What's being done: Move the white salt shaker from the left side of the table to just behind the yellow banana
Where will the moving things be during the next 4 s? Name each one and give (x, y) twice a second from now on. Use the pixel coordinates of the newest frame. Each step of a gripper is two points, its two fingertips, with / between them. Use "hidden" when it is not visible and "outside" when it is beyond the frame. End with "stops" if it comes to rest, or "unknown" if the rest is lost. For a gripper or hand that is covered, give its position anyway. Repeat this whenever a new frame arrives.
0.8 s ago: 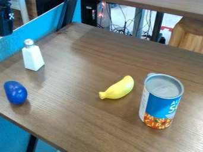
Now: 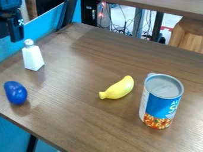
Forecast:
white salt shaker: (33, 56) (33, 56) (33, 56) (35, 55) (44, 46) (68, 42) (80, 47) (87, 54) (93, 60)
black robot gripper: (17, 41)/(2, 37) (29, 50)/(15, 45) (31, 56)/(17, 50) (34, 55)/(22, 51) (42, 45)/(31, 43) (65, 41)/(55, 38) (78, 47)/(67, 44) (86, 55)/(74, 50) (95, 63)/(81, 57)

